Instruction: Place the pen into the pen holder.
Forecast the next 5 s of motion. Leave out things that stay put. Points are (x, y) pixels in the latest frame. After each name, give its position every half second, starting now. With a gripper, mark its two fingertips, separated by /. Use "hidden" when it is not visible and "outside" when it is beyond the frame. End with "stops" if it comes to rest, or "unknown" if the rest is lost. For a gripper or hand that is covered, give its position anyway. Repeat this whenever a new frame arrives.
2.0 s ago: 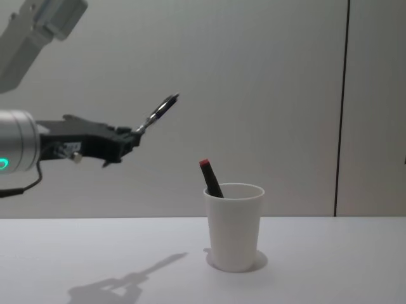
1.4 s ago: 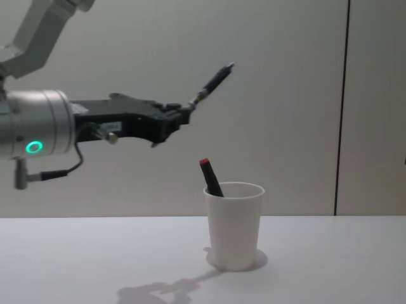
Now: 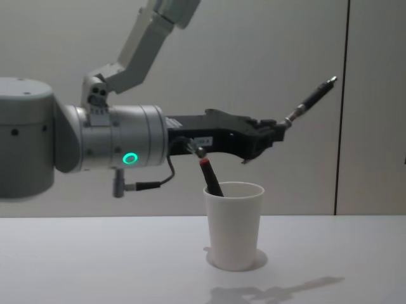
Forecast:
black and silver pen: (290, 120) (305, 127) (310, 129) stops
left gripper: (280, 133)/(271, 126) (296, 140)/(287, 133) (300, 141)/(291, 135) stops
right gripper: outside outside outside outside outside outside outside (388, 96)/(399, 133) (364, 89)/(375, 126) (346, 88)/(358, 126) (329, 92)/(344, 130)

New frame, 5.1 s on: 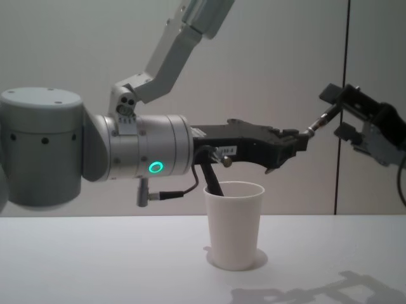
black and silver pen: (312, 130) (312, 130) (312, 130) (313, 128) (315, 127) (316, 125) (317, 124) (317, 126) (324, 122) (329, 115) (326, 112)
left gripper: (303, 143)/(294, 136) (303, 143)/(294, 136) (303, 143)/(294, 136) (303, 142)/(294, 135) (304, 141)/(295, 134) (307, 143)/(293, 134) (311, 148)/(289, 135) (321, 150)/(281, 131) (324, 151)/(277, 129) stops
right gripper: (326, 92)/(341, 130) (317, 97)/(329, 127) (308, 102)/(316, 123) (311, 101)/(317, 116) (316, 98)/(321, 109) (319, 95)/(323, 105) (320, 94)/(324, 103) (319, 96)/(323, 105) (326, 93)/(330, 102) (330, 87)/(335, 95) (325, 85)/(330, 92)

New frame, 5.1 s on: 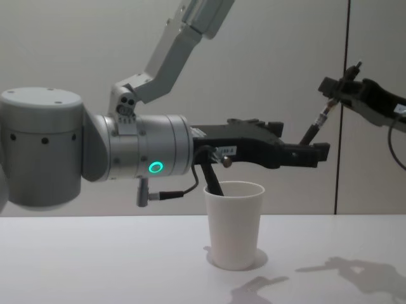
black and silver pen: (325, 111) (314, 115) (303, 119) (290, 123) (279, 129) (261, 169) (244, 205) (239, 213) stops
right gripper: (324, 85)/(329, 92) (312, 91)/(317, 97) (300, 96)/(305, 101) (285, 100)/(290, 104) (274, 106)/(279, 110) (263, 111)/(273, 120) (253, 112)/(273, 126) (257, 107)/(279, 122) (276, 101)/(297, 116) (306, 100)/(328, 115) (340, 102)/(365, 118)

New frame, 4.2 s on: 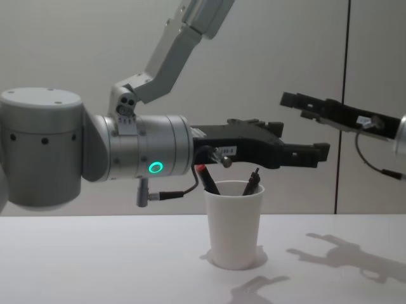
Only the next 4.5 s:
left gripper: (324, 151)/(277, 129) (324, 151)/(277, 129) (324, 151)/(277, 129) (324, 151)/(277, 129) (324, 151)/(277, 129) (308, 152)/(260, 130) (281, 154)/(231, 133) (254, 155)/(202, 134) (233, 155)/(178, 134) (211, 154)/(153, 134)
right gripper: (285, 99)/(306, 113) (319, 101)/(343, 116) (353, 103)/(380, 119) (374, 105)/(402, 121) outside outside outside (356, 166)/(363, 176) (354, 166)/(361, 177) (352, 166)/(359, 177)

